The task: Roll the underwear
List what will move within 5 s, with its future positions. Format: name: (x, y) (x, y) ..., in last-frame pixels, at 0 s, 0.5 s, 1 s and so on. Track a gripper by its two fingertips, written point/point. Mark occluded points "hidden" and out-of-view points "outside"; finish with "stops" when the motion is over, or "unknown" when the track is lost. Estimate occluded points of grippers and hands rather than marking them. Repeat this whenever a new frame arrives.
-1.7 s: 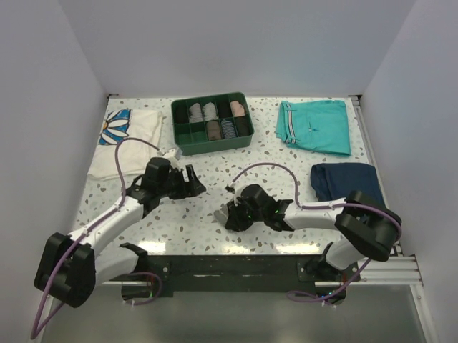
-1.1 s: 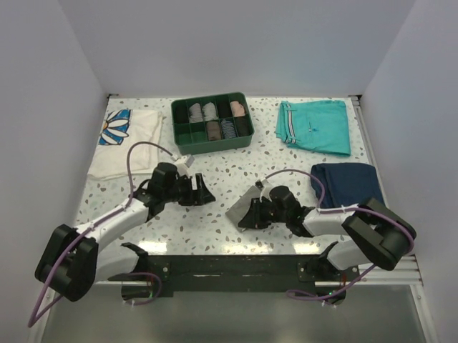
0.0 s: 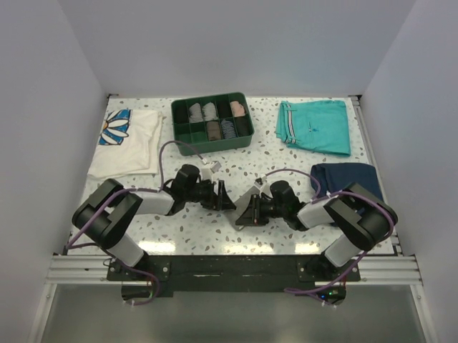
grey underwear: (245, 208) (245, 208) (245, 208) (245, 208) (245, 208) (245, 208) (246, 208) (250, 208) (253, 208) (255, 209) (257, 209)
robot's left gripper: (225, 205)/(236, 207) (227, 211)/(231, 212) (229, 210)/(229, 210) (228, 208)/(228, 208) (228, 208)/(228, 208) (228, 208)/(228, 208) (216, 190)/(230, 192) (214, 182)/(228, 185) (221, 194)/(234, 198) (229, 201)/(241, 204) (238, 204)/(248, 207)
robot's right gripper: (237, 223)/(239, 223) (238, 223)/(239, 223) (236, 222)/(248, 219) (238, 227)/(252, 215) (230, 224)/(244, 212) (234, 220)/(236, 219) (244, 222)/(246, 221) (243, 219)/(244, 219) (245, 220)/(245, 221) (246, 221)/(247, 222) (248, 222)/(249, 223)

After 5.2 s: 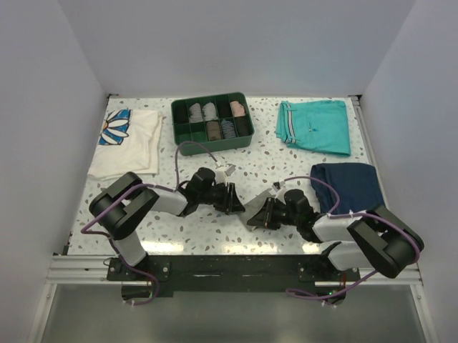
grey underwear: (257, 209) (257, 209) (257, 209) (257, 209) (257, 209) (260, 209) (242, 207) (218, 214) (226, 212) (233, 214) (233, 214)
robot's left gripper: (240, 208)/(245, 210) (246, 210)/(246, 210) (246, 210)/(246, 210) (246, 210)/(246, 210) (246, 210)/(246, 210) (239, 207)/(247, 209) (199, 186)/(215, 184) (181, 197)/(198, 193) (194, 197)/(209, 196) (206, 207)/(221, 208) (215, 209)/(224, 210)
robot's right gripper: (248, 222)/(249, 223) (243, 216)/(254, 216) (247, 223)/(263, 214) (243, 224)/(256, 211) (246, 225)/(254, 217) (249, 223)/(252, 221) (233, 220)/(236, 218) (214, 226)/(216, 223) (222, 222)/(224, 222) (226, 223)/(228, 223) (229, 223)/(230, 223)

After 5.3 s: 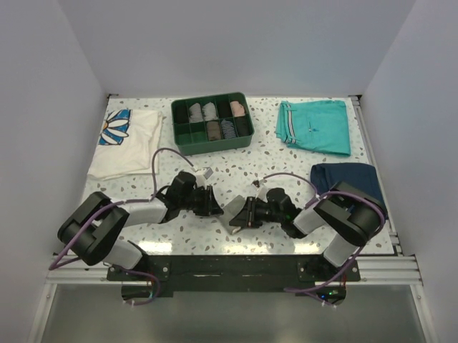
grey underwear: (233, 214) (236, 214) (238, 212) (238, 210) (239, 210) (243, 211) (245, 213) (248, 215) (250, 216) (247, 215) (237, 209)
robot's left gripper: (220, 211)/(223, 212) (225, 207)/(225, 207) (226, 206)/(226, 206) (225, 207)/(225, 207) (222, 206)/(227, 206) (203, 192)/(221, 190) (209, 194)/(225, 194) (220, 201)/(235, 203) (230, 206)/(241, 208) (240, 211)/(240, 211) (228, 202)/(228, 202)
robot's right gripper: (230, 222)/(231, 223) (227, 217)/(239, 212) (231, 223)/(244, 211) (227, 229)/(238, 218) (232, 225)/(236, 222) (238, 226)/(242, 224) (242, 224)/(245, 223) (242, 226)/(245, 226) (241, 226)/(243, 226) (239, 226)/(242, 226) (229, 216)/(240, 212)

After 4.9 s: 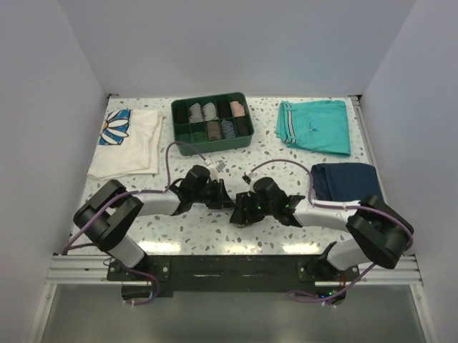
grey underwear: (245, 214) (221, 204) (214, 206) stops
robot's left gripper: (234, 205)/(234, 205) (209, 201)/(210, 201) (203, 206)/(204, 206) (203, 206)/(203, 206) (202, 207)/(202, 206) (190, 207)/(204, 203) (185, 197)/(202, 191) (197, 206)/(213, 203) (197, 204)/(210, 201) (203, 203)/(207, 202) (207, 201)/(208, 201)
robot's right gripper: (230, 220)/(240, 218) (230, 209)/(243, 201) (212, 220)/(223, 209) (206, 217)/(218, 206) (207, 216)/(212, 211) (208, 216)/(211, 214) (216, 213)/(218, 213) (217, 214)/(219, 213) (217, 214)/(219, 213) (217, 213)/(219, 213) (221, 211)/(231, 207)

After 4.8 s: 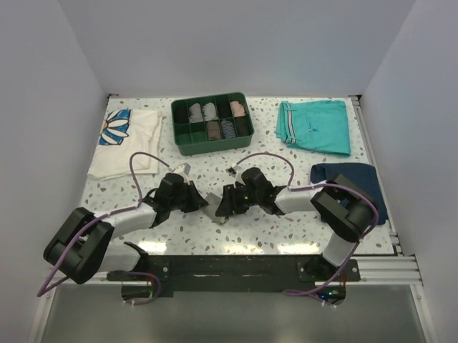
robot's left gripper: (206, 203)/(207, 203) (207, 201)/(209, 201) (207, 201)/(209, 201) (207, 201)/(208, 201) (207, 201)/(208, 201) (203, 201)/(207, 200) (188, 199)/(202, 195) (189, 204)/(204, 201) (199, 200)/(212, 198) (201, 206)/(214, 204) (205, 201)/(217, 199)
robot's right gripper: (216, 214)/(223, 212) (216, 209)/(227, 202) (217, 215)/(227, 205) (212, 220)/(221, 208) (212, 223)/(220, 211) (216, 217)/(218, 214) (214, 218)/(217, 216) (216, 217)/(218, 216) (217, 218)/(218, 218) stops

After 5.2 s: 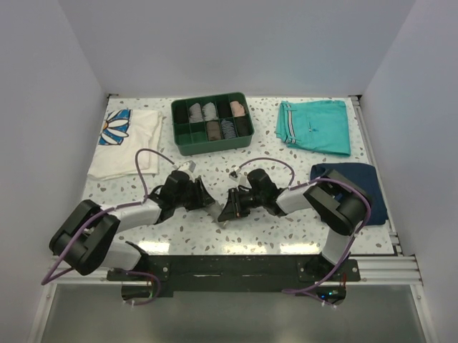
grey underwear: (218, 214) (218, 214) hidden hidden hidden hidden (227, 209) (222, 195) (211, 168) (195, 139) (196, 132)
robot's left gripper: (207, 202)/(214, 201) (215, 202)/(215, 202) (216, 202)/(216, 202) (217, 202)/(217, 202) (217, 202)/(217, 202) (217, 202)/(217, 201) (196, 194)/(212, 191) (185, 188)/(203, 184) (160, 188)/(178, 180) (155, 191)/(175, 182) (159, 190)/(179, 181)
robot's right gripper: (220, 219)/(221, 219) (217, 222)/(225, 218) (230, 221)/(240, 210) (220, 220)/(228, 208) (223, 224)/(230, 212) (224, 218)/(228, 213) (225, 218)/(229, 215) (229, 207)/(234, 204) (214, 172)/(219, 171) (200, 142)/(204, 140) (202, 136)/(206, 134)

